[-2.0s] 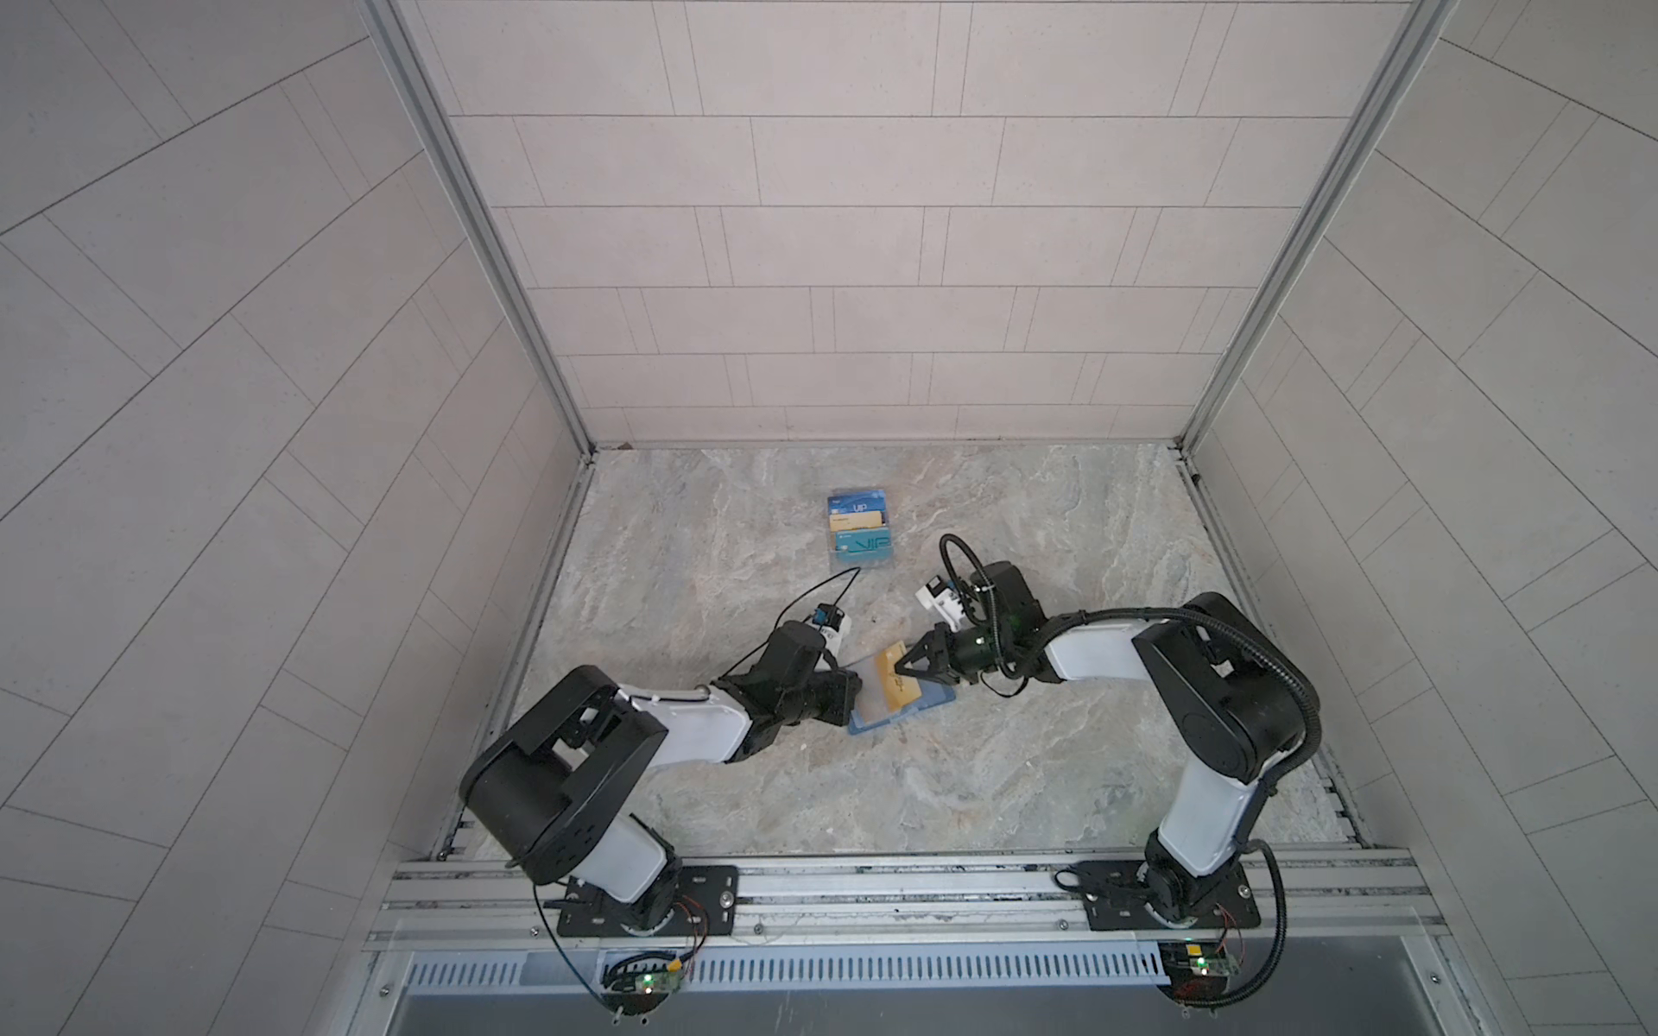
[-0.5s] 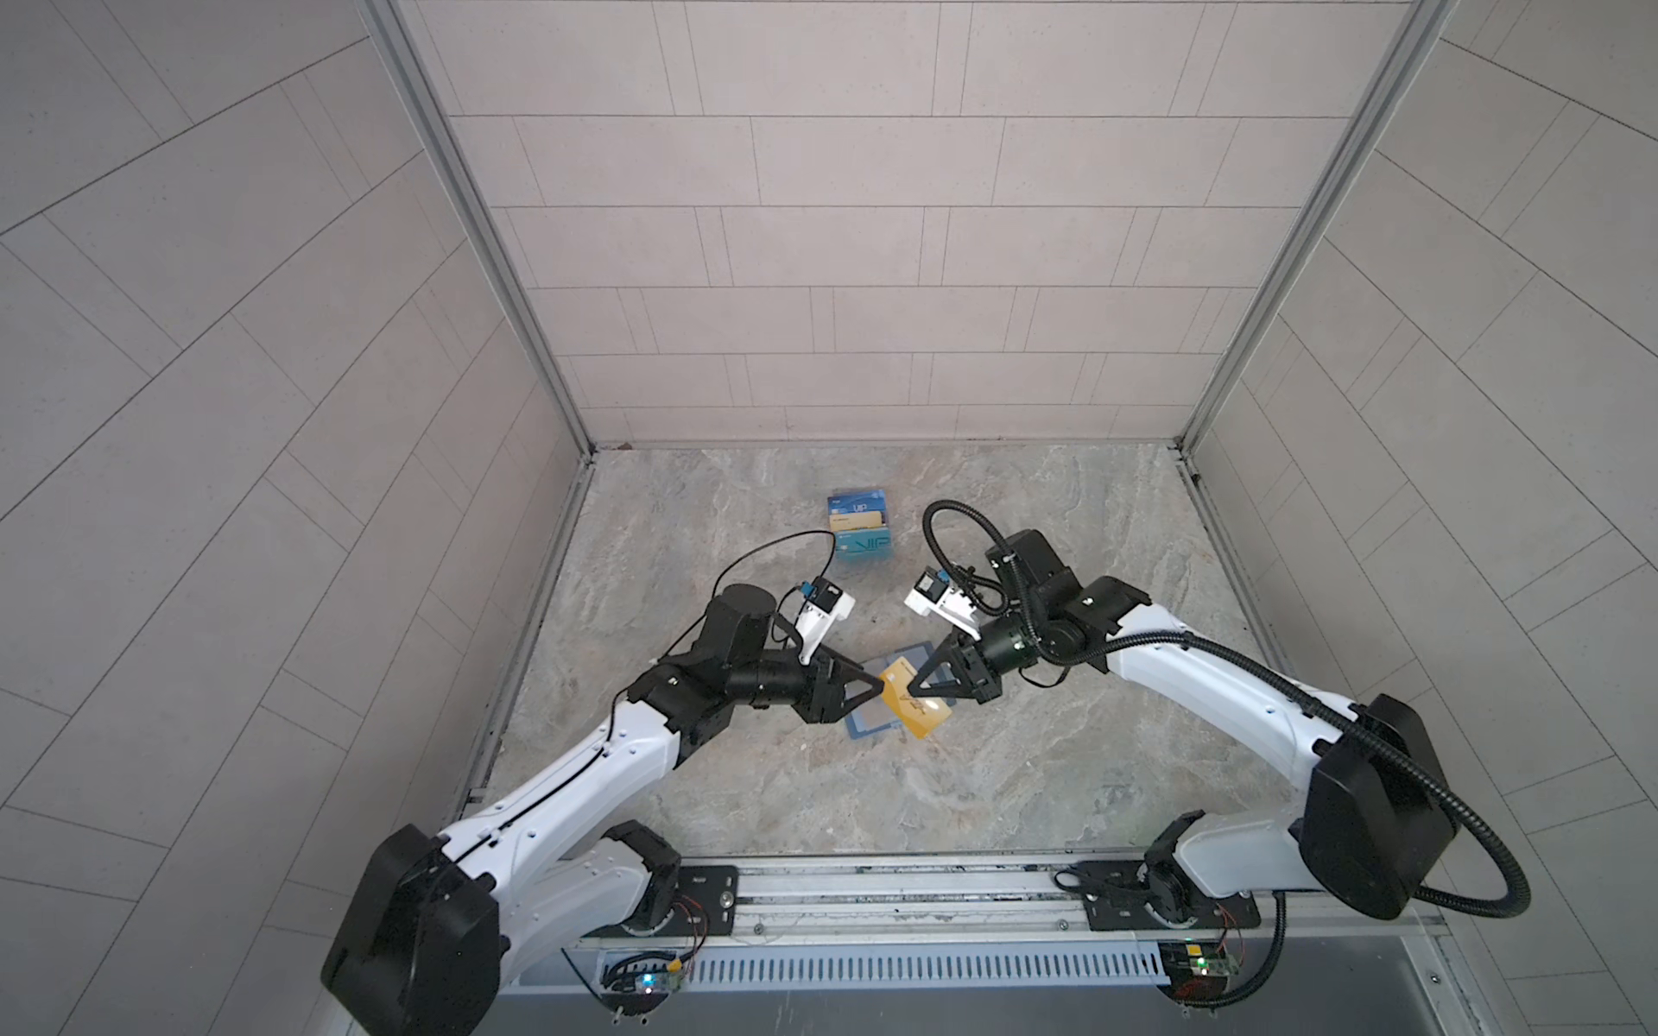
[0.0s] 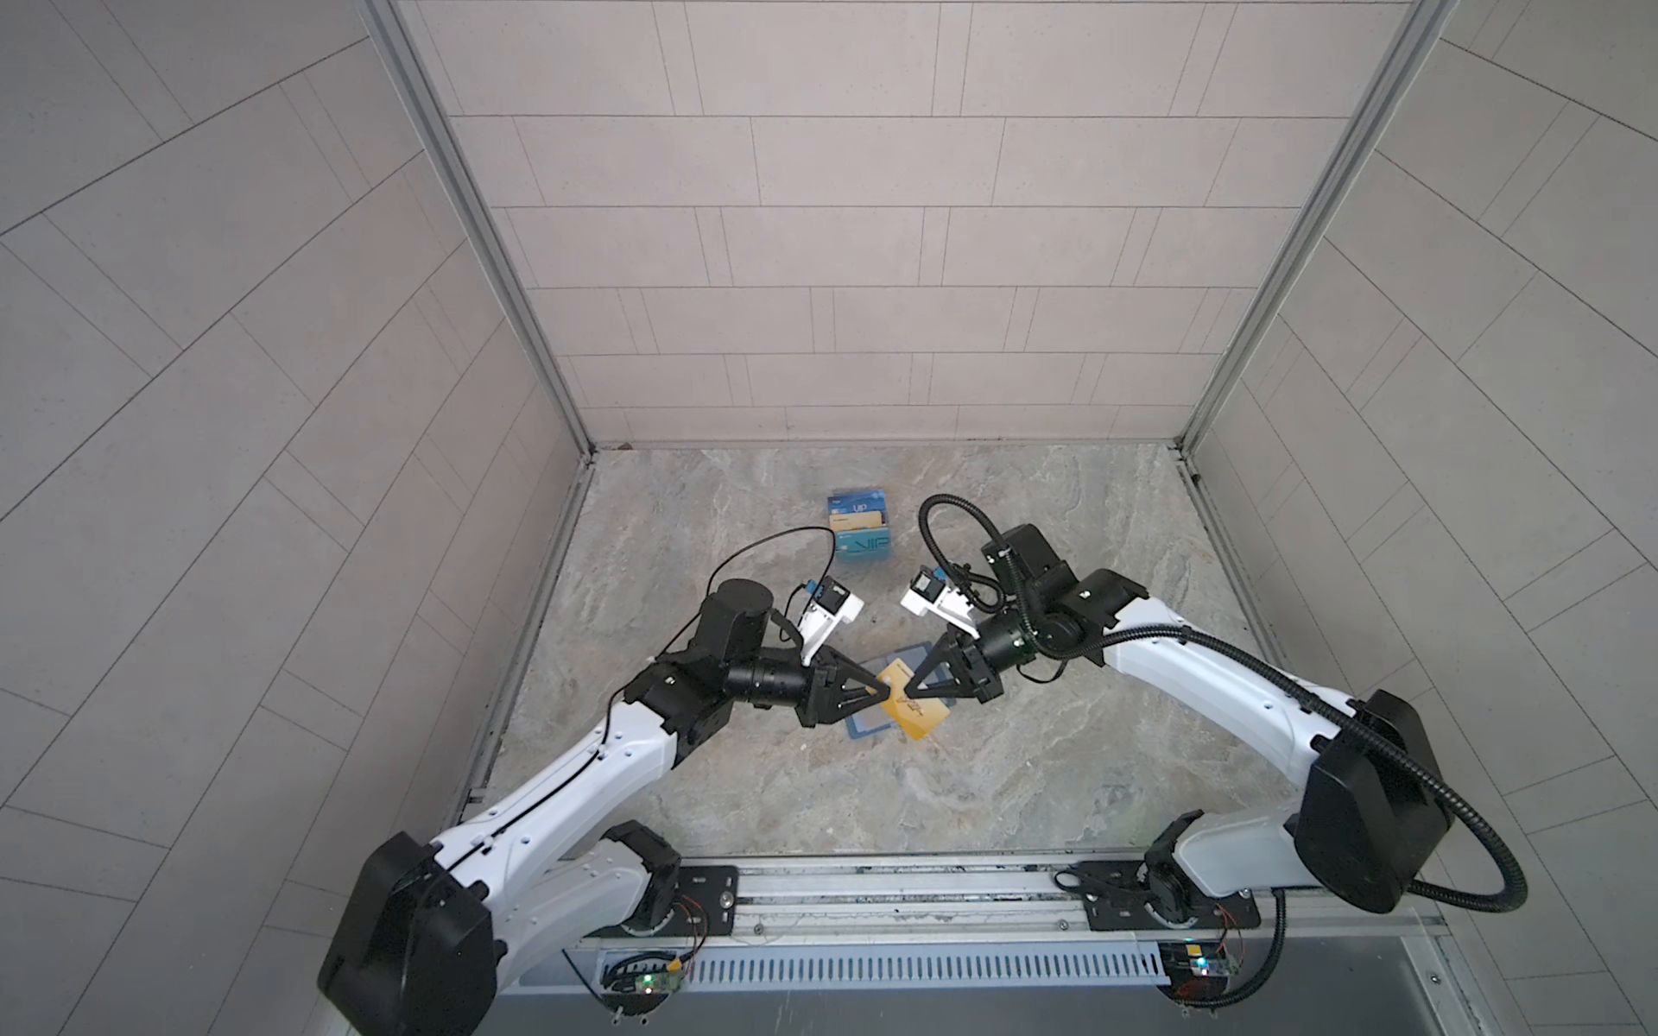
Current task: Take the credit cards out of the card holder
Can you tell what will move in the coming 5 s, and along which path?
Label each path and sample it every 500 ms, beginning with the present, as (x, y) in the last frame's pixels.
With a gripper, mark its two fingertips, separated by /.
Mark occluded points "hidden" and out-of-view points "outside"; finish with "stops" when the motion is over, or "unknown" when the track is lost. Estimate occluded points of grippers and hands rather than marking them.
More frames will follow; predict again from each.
gold credit card: (912, 702) (901, 657) (890, 613) (880, 575) (879, 561) (881, 557) (888, 572) (896, 622) (891, 677) (878, 692) (873, 692)
left gripper: (891, 689)/(889, 694) (882, 650)/(879, 656) (873, 611)/(870, 618) (867, 576)/(865, 584) (863, 564)/(863, 572) (863, 562)/(863, 570) (859, 577)/(859, 586) (852, 608)/(853, 620) (864, 662)/(868, 676) (869, 679)/(868, 687) (872, 681)/(870, 689)
right gripper: (907, 689)/(909, 697) (909, 659)/(910, 668) (910, 630)/(911, 639) (909, 599)/(911, 609) (906, 572)/(906, 580) (901, 567)/(901, 575) (911, 578)/(913, 586) (922, 620)/(924, 628) (917, 668)/(919, 676) (903, 679)/(906, 686) (899, 681)/(901, 686)

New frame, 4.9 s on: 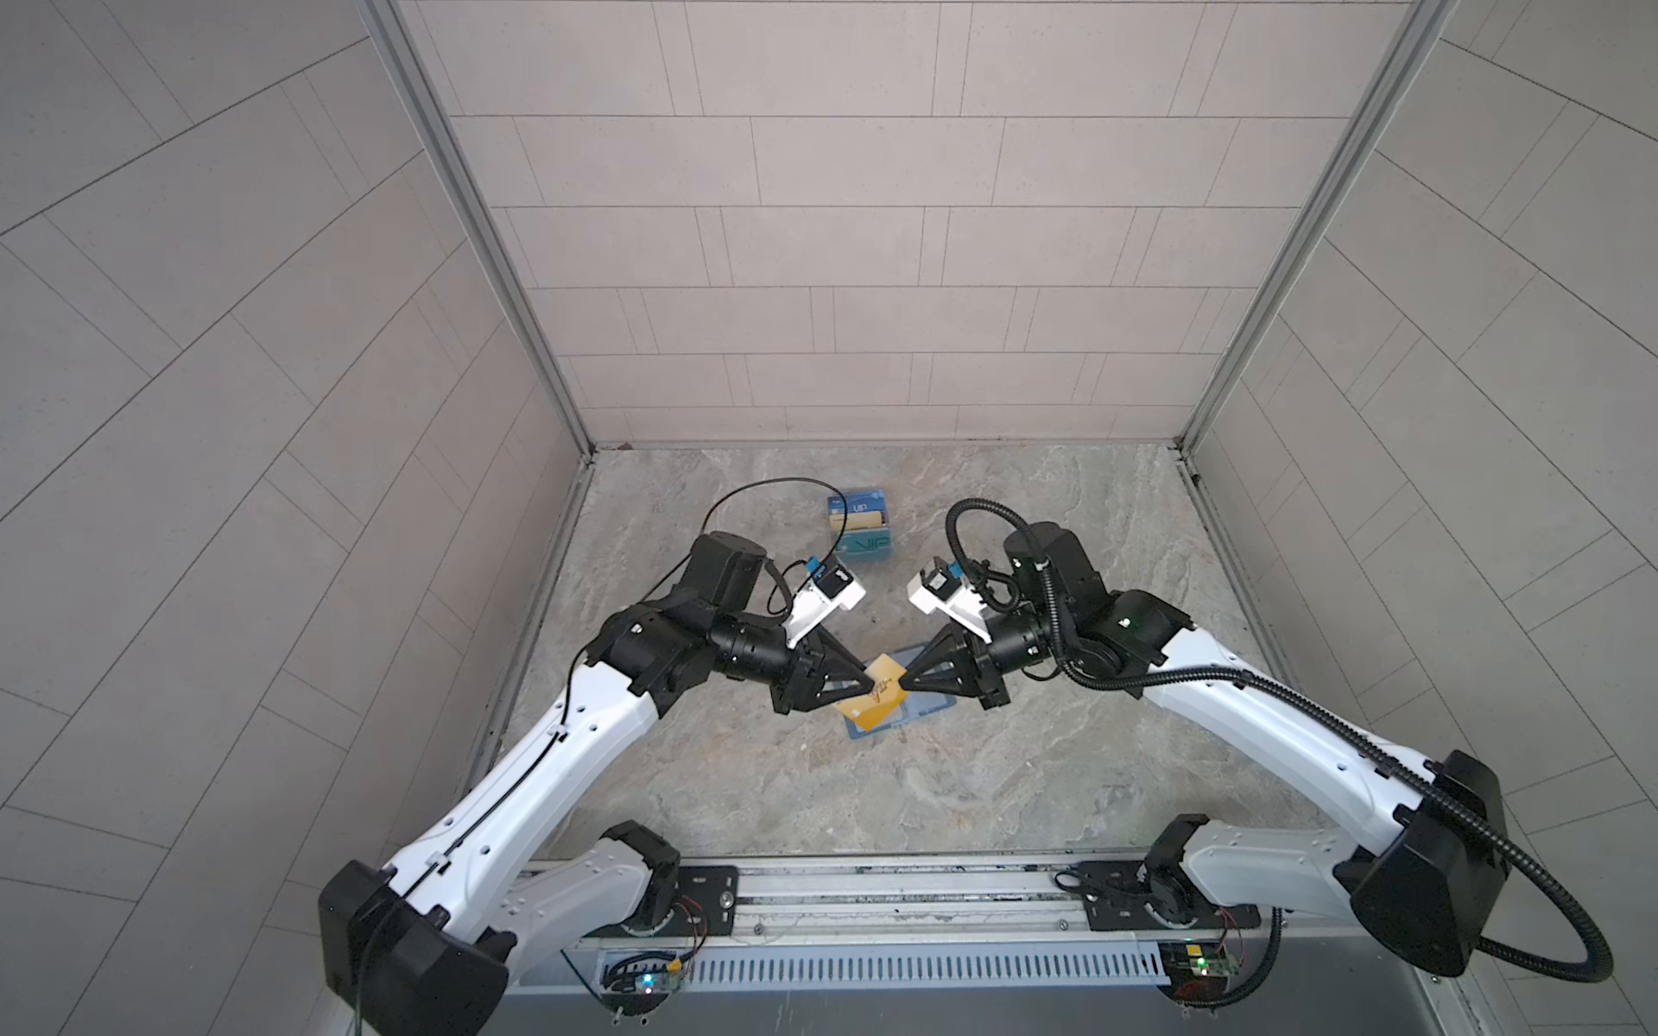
gold credit card: (873, 692) (870, 694) (868, 650) (867, 542) (855, 518) stops
left gripper: (873, 681)/(870, 689) (868, 681)/(865, 689) (863, 641)/(860, 646) (867, 544)/(862, 552) (852, 508)/(847, 516) (853, 518)/(847, 526) (858, 518)/(853, 526) stops
right gripper: (899, 681)/(901, 686) (896, 679)/(899, 686) (914, 624)/(900, 662) (938, 621)/(959, 650) (948, 619)/(969, 653) (951, 623)/(972, 656) (959, 637)/(980, 671) (966, 635)/(987, 673) stops

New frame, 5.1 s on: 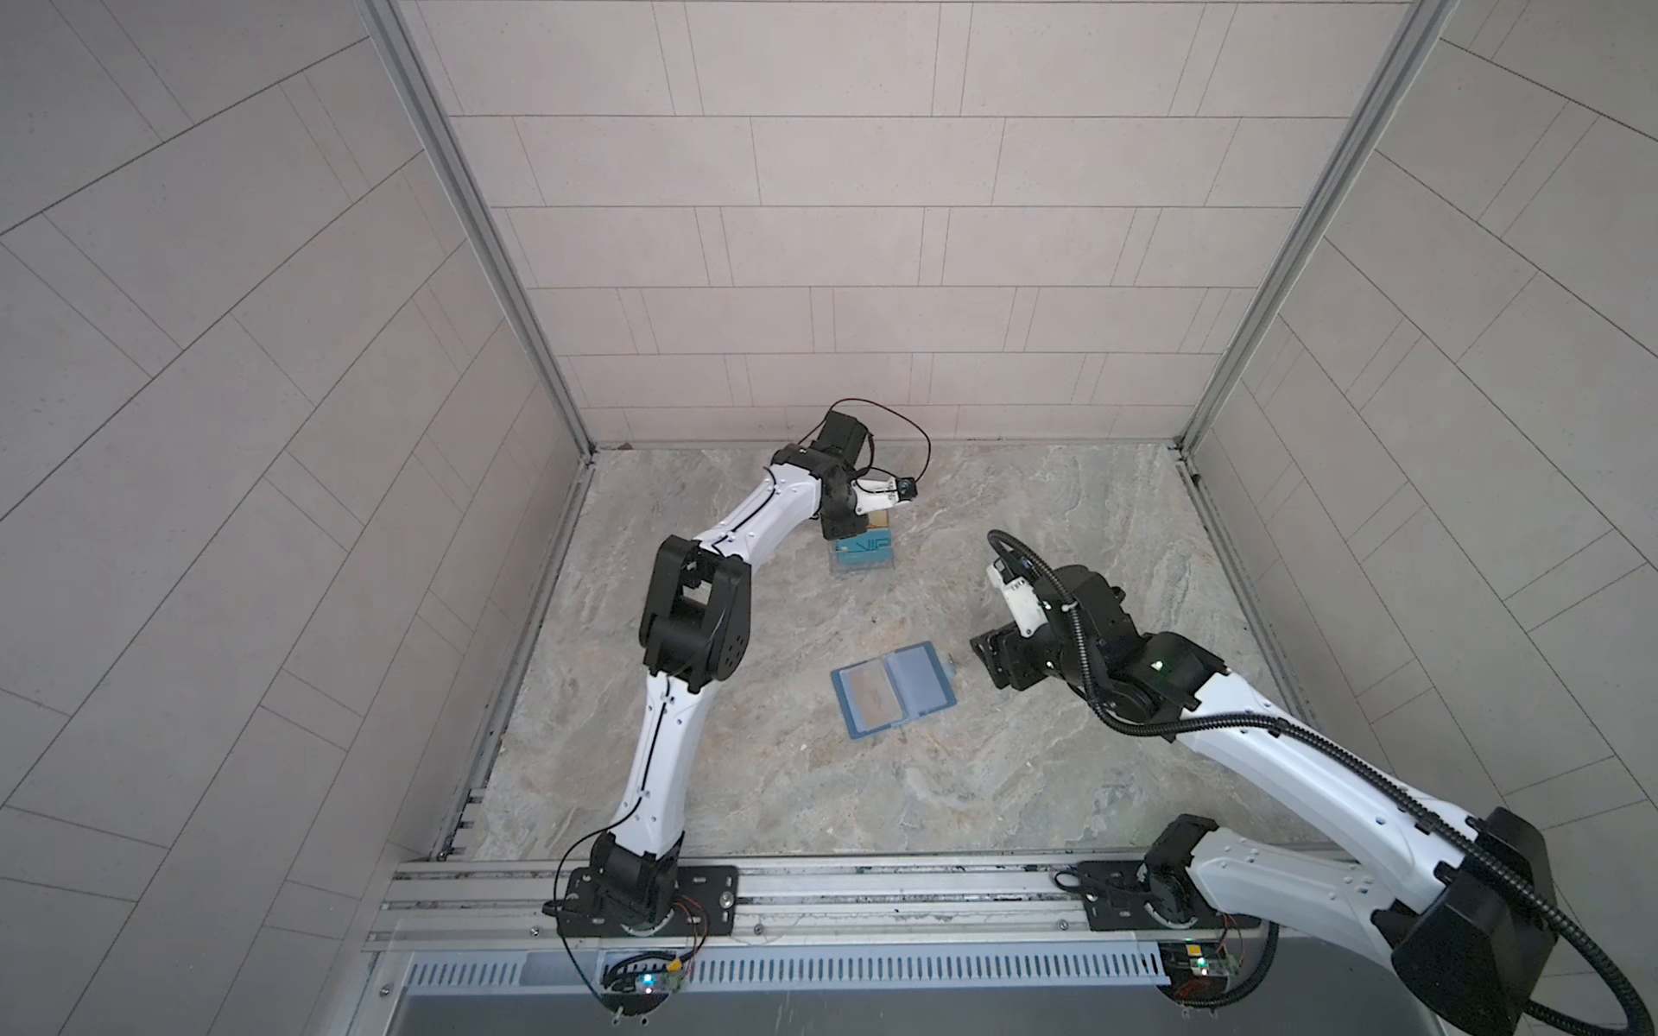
left gripper: (868, 521)/(858, 531) (857, 523)/(841, 541) (842, 592)/(824, 621) (841, 652)/(825, 685) (842, 663)/(828, 697) (844, 672)/(832, 702) stops
right gripper: (971, 640)/(992, 679) (959, 653)/(985, 689) (933, 661)/(959, 693) (896, 673)/(918, 707) (868, 688)/(889, 724) (859, 692)/(879, 728) (855, 692)/(873, 728) (850, 697)/(865, 730) (853, 689)/(872, 724) (857, 682)/(878, 718) (876, 677)/(893, 711)

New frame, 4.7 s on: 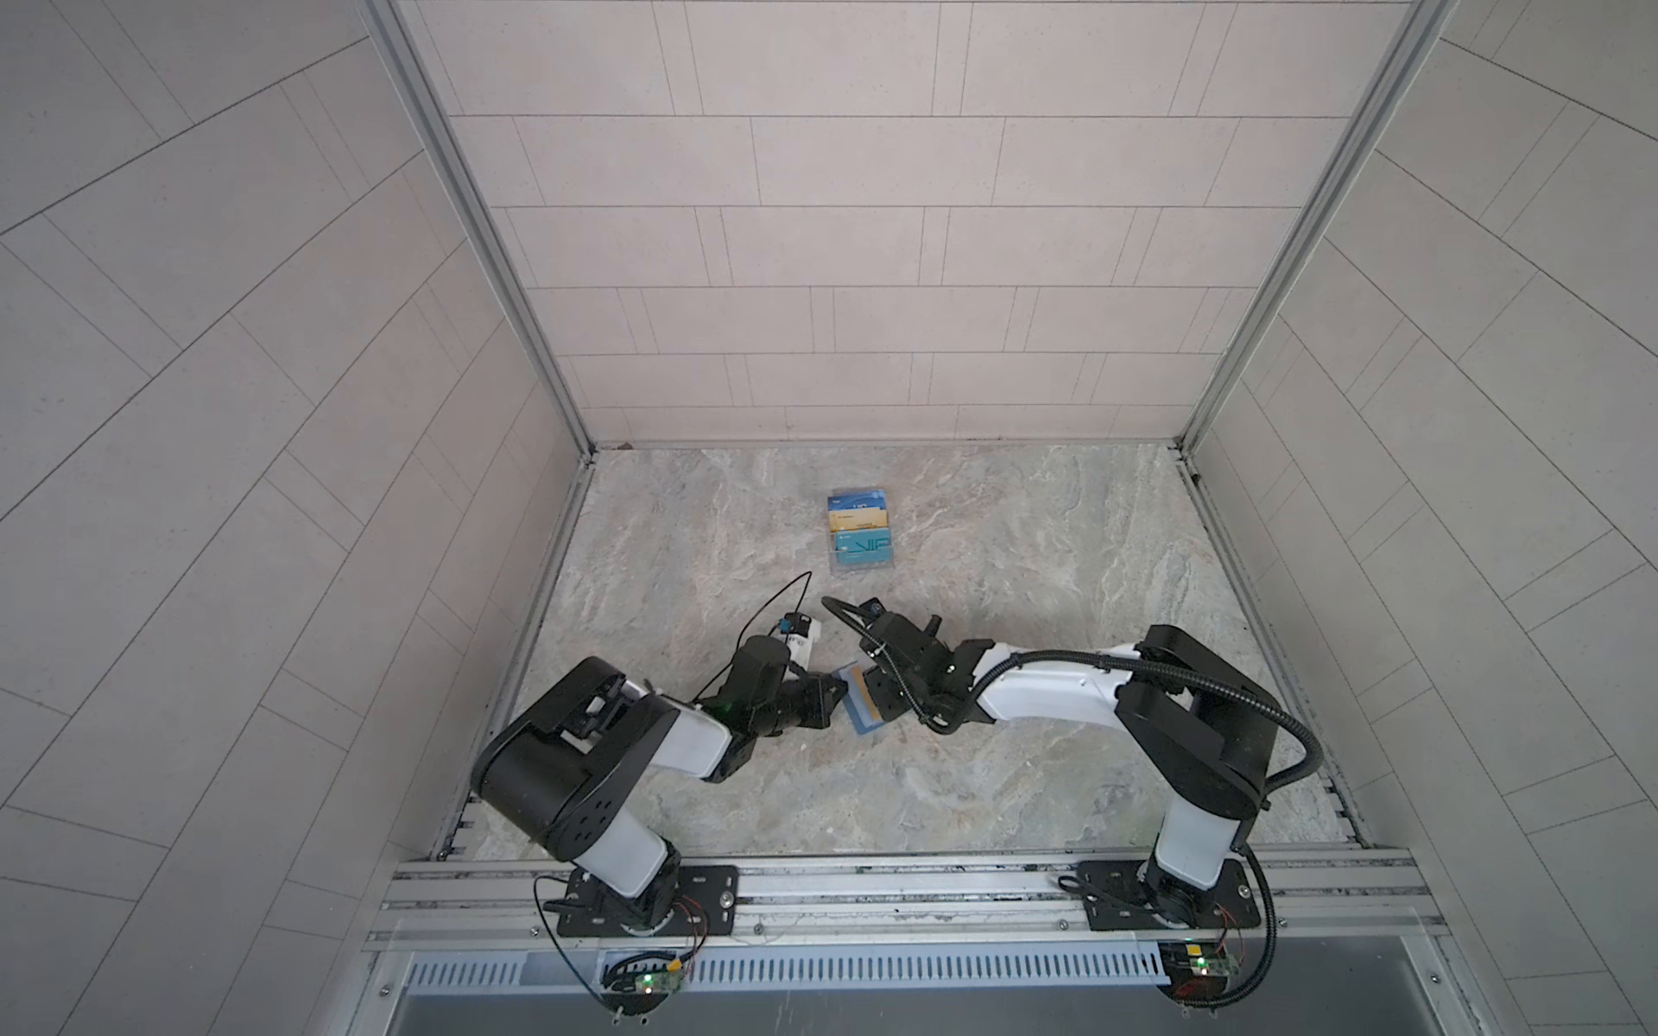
right gripper: (865, 679)/(883, 715) (883, 675)/(900, 708) (900, 672)/(916, 702) (910, 669)/(927, 698) (893, 664)/(908, 690) (880, 666)/(892, 689) (879, 675)/(889, 692) stops

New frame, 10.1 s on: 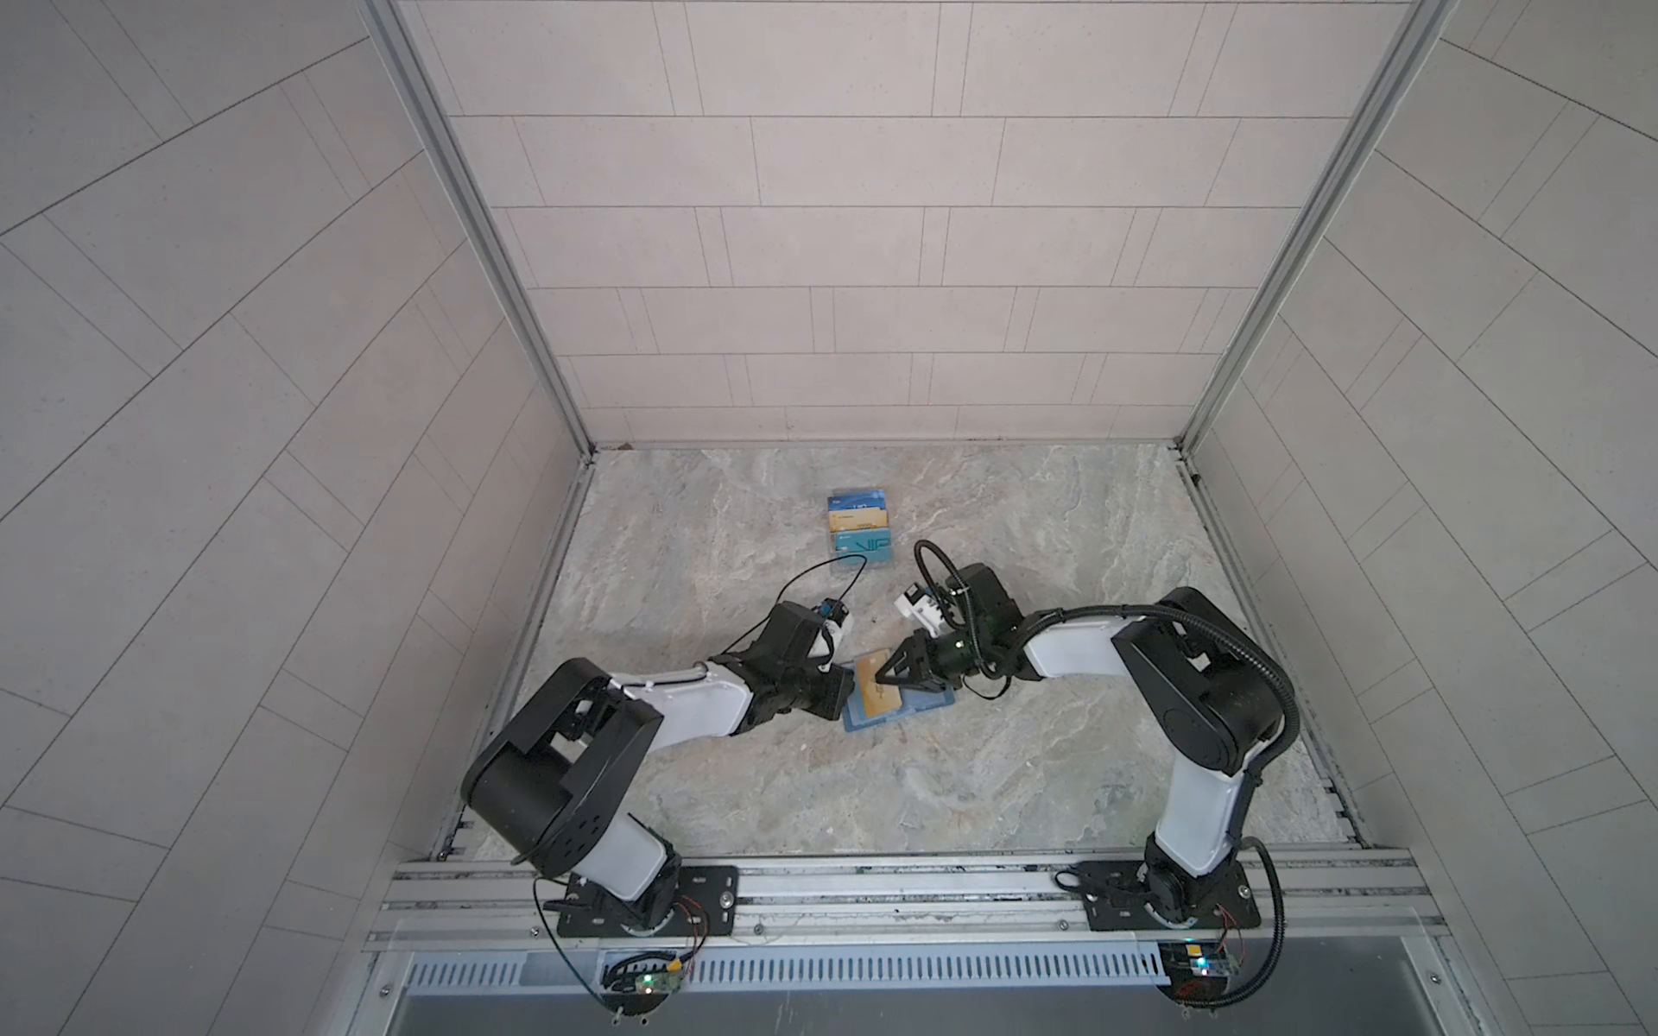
gold credit card: (876, 684) (873, 685) (870, 686) (875, 680) (886, 674) (907, 664) (921, 660) (921, 668) (916, 687) (911, 687) (907, 647)
left gripper: (855, 679)/(847, 704) (858, 673)/(847, 700) (859, 670)/(847, 697) (855, 673)/(847, 699) (855, 673)/(847, 699) (853, 677)/(844, 702) (852, 655)/(854, 679) (860, 622)/(880, 642) (893, 656)/(899, 674) (901, 664)/(901, 672) (894, 628)/(893, 636)
right gripper: (876, 673)/(878, 681) (870, 675)/(872, 683) (865, 675)/(868, 682) (869, 667)/(872, 675) (881, 666)/(883, 671) (905, 656)/(908, 663) (921, 653)/(923, 661) (920, 662)/(923, 670) (911, 680)/(914, 687) (914, 675)/(914, 686) (924, 638)/(923, 655)

